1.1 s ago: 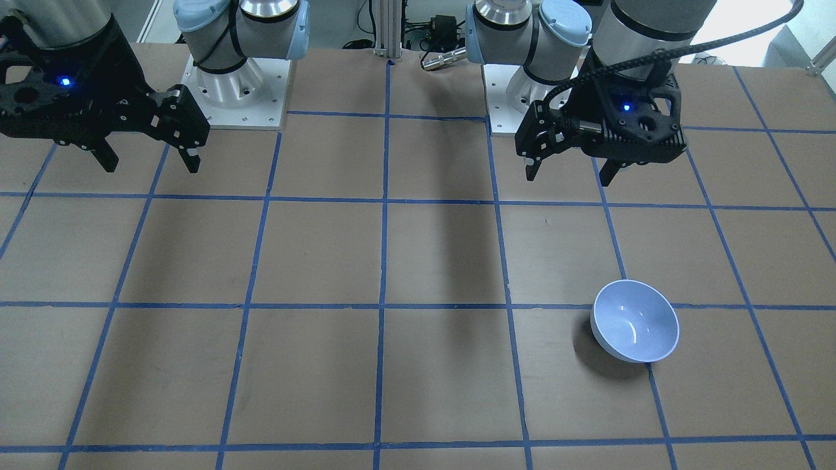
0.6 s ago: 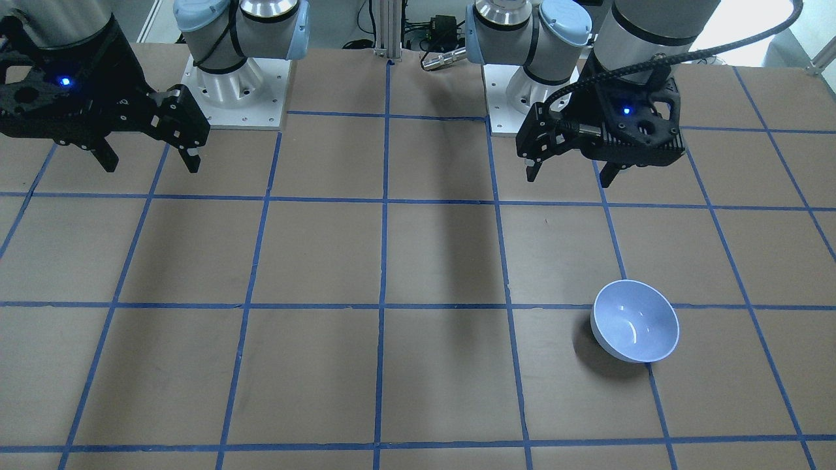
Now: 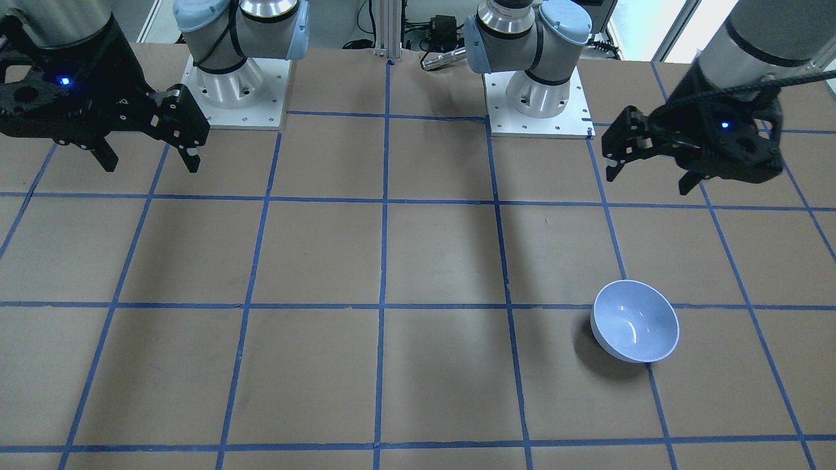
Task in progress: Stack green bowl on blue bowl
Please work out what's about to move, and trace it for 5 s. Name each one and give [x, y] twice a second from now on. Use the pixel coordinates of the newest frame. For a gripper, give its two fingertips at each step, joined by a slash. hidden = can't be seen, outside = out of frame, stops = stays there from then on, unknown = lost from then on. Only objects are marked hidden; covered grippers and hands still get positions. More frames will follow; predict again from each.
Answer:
robot's left gripper: [675, 189]/[609, 177] [811, 202]/[746, 177] outside outside outside outside outside outside outside outside outside

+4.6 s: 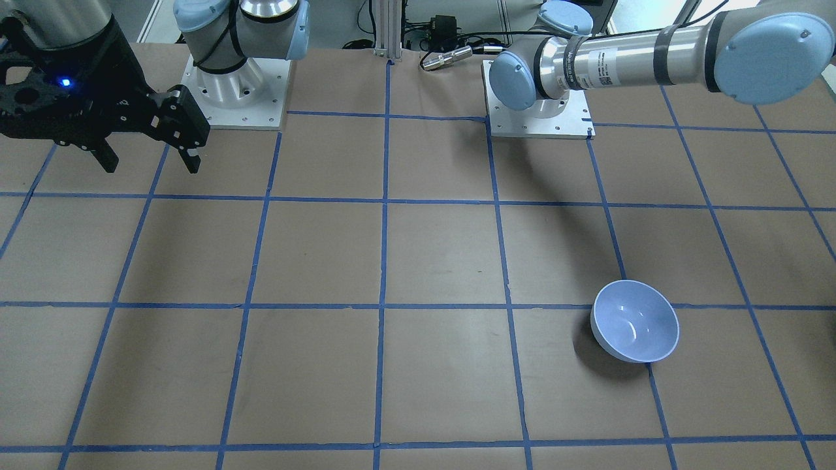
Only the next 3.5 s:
green bowl: hidden hidden [821, 316] [753, 315] [686, 315] [638, 315] stops
robot's left gripper: outside outside [802, 276]/[800, 274] [696, 277]/[695, 274] [644, 274]/[643, 272] [648, 284]/[635, 263] [678, 257]/[641, 213] [653, 209]/[599, 172]

